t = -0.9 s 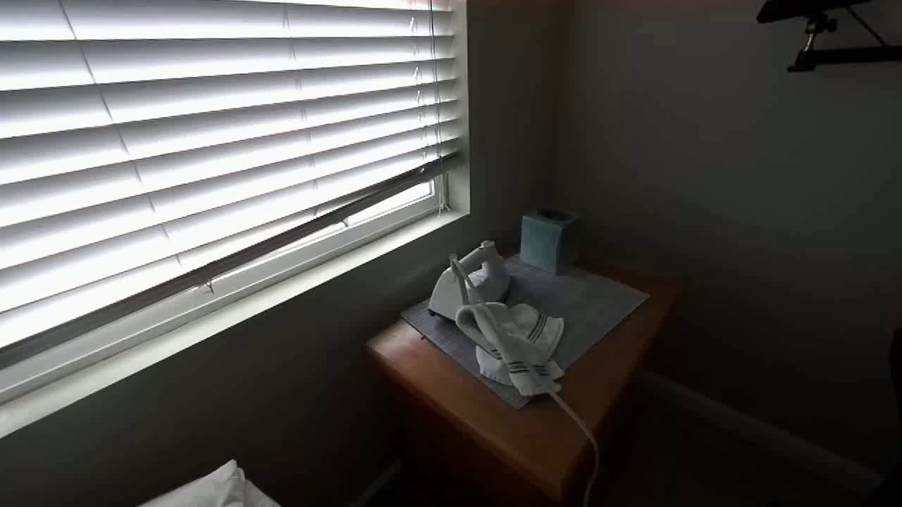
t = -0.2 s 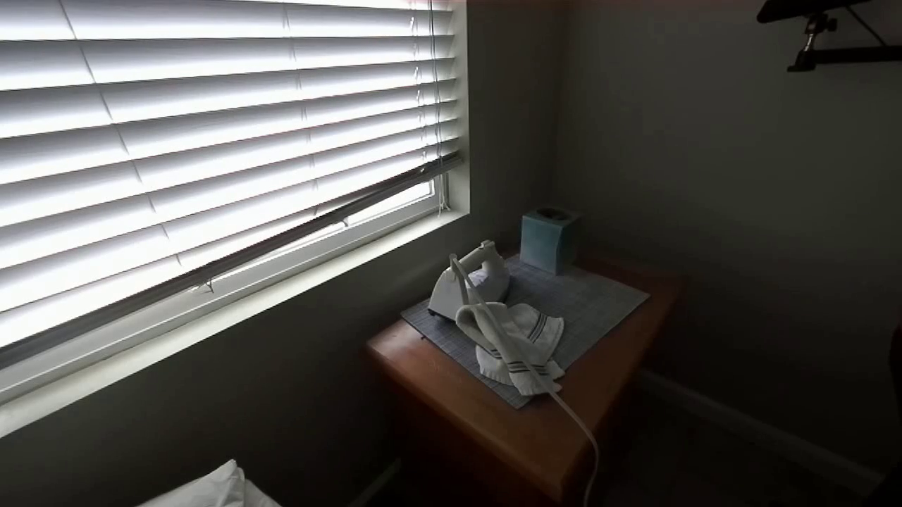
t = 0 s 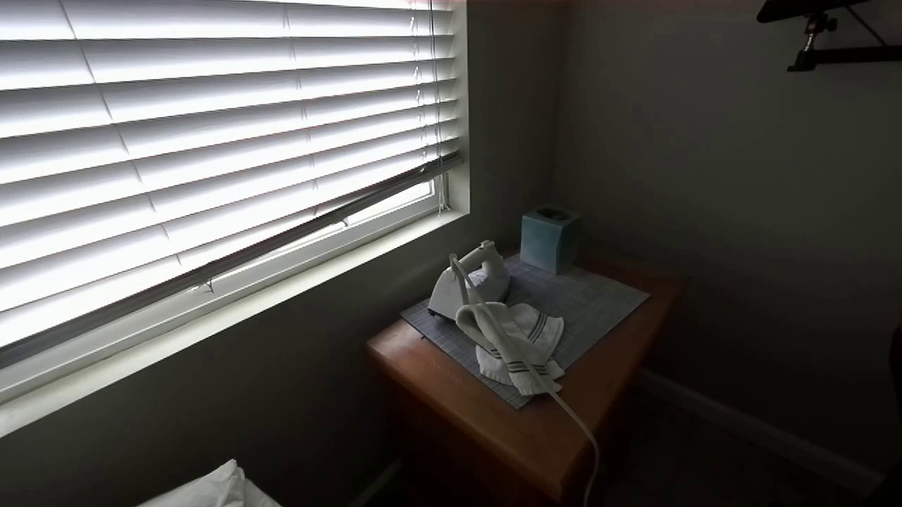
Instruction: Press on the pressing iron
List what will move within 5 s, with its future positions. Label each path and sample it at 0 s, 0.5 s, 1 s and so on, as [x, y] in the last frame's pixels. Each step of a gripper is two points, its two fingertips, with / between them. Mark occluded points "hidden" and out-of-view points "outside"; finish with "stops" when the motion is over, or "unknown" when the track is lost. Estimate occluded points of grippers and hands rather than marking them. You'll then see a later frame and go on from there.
black robot gripper: outside outside [566, 62]/[603, 56] [546, 84]/[581, 77] [526, 105]/[559, 99] [504, 140]/[526, 134] [484, 180]/[491, 174] [477, 190]/[480, 183] [482, 209]/[483, 201] [485, 228]/[485, 219] [484, 233]/[484, 224]

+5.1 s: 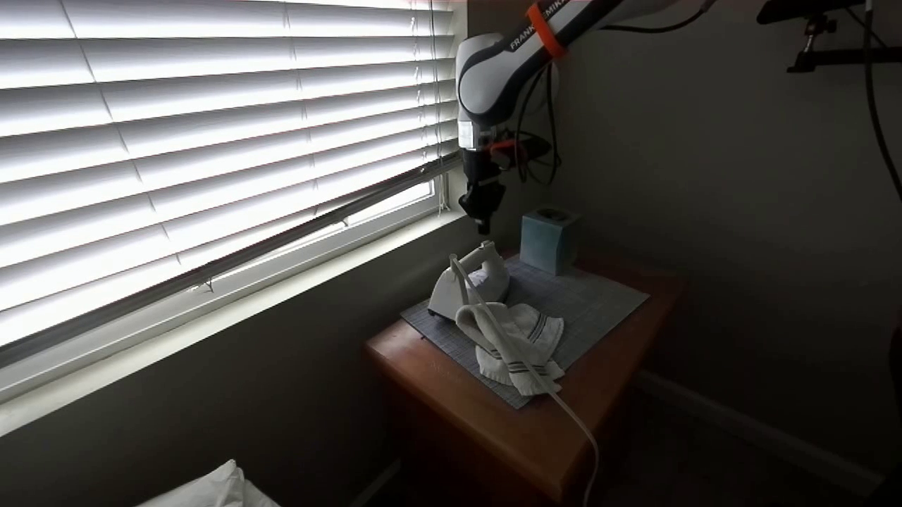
black robot gripper: [483, 234]/[483, 224] [482, 232]/[482, 224] [482, 236]/[482, 229] [482, 240]/[482, 234] [482, 244]/[482, 238] [482, 246]/[481, 241] [482, 249]/[481, 245] [480, 243]/[479, 238] [476, 227]/[478, 221] [478, 206]/[490, 198] [481, 197]/[500, 189]

